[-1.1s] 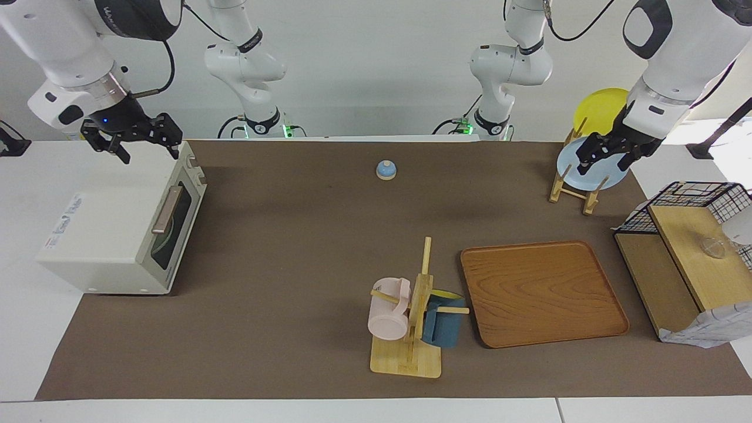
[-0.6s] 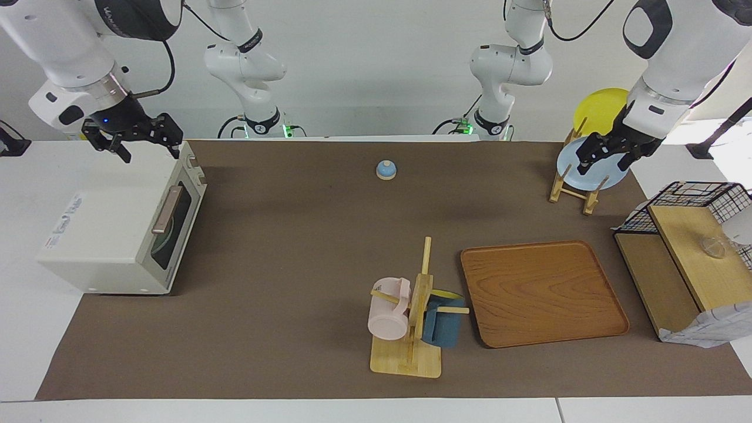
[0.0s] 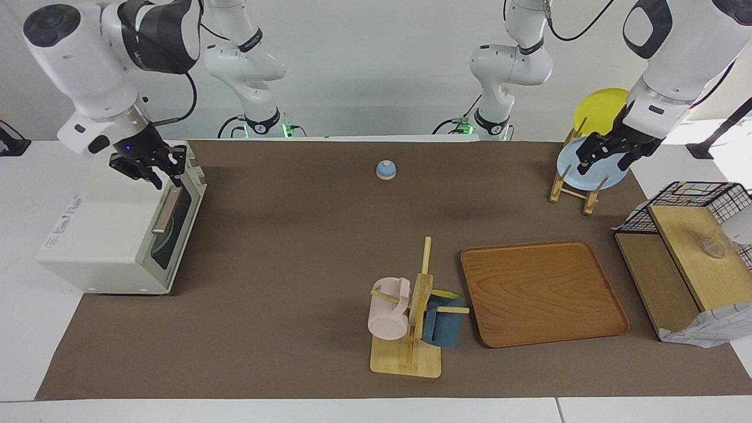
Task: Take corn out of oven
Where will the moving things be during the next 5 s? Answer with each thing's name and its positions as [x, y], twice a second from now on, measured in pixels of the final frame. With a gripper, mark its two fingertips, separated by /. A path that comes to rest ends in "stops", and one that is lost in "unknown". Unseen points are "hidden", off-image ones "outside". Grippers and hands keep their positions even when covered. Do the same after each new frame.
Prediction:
oven door with glass window: [174, 224] [174, 224] [175, 225] [204, 235] [213, 243] stops
light green plate: hidden hidden hidden [162, 233] [171, 235] [175, 235] [176, 236] [196, 240] [316, 231] [384, 239] [396, 241]
yellow corn cob: hidden hidden hidden [158, 230] [173, 232] [173, 233] [172, 235] [193, 240] [294, 236] [369, 242] [397, 240]
robot's right gripper: [163, 190]/[179, 188] [172, 207]/[172, 207] [171, 209]/[171, 209] [232, 247]/[232, 247] [253, 263]/[256, 262] [197, 225]/[221, 225] [205, 238]/[222, 237] [223, 233]/[225, 233] [348, 224]/[349, 225] [423, 239]/[425, 239] [393, 249]/[414, 252]

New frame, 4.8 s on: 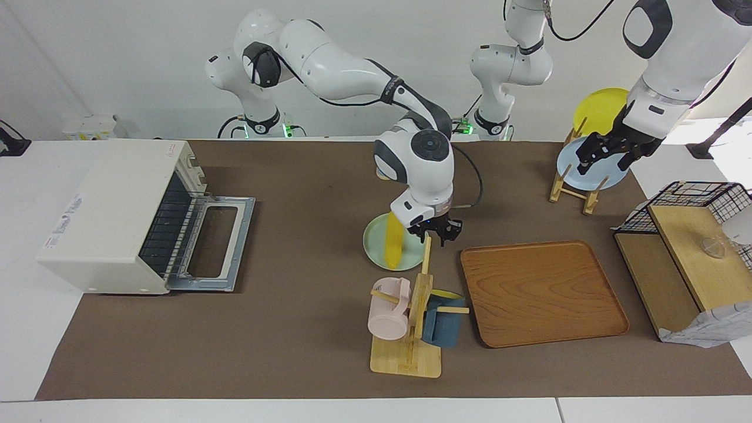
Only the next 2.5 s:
yellow corn cob: [394, 240] [403, 241] [403, 241] [406, 246] [492, 272] [534, 295]
robot's left gripper: [586, 170]/[625, 166] [514, 198]/[548, 191] [407, 233]/[437, 227] [396, 247]/[416, 244] [471, 273]/[488, 269] [542, 297]/[565, 293]
robot's right gripper: [421, 245]/[440, 248] [262, 227]/[282, 227] [247, 215]/[247, 215] [256, 240]/[256, 240] [247, 247]/[248, 247] [239, 240]/[239, 240]

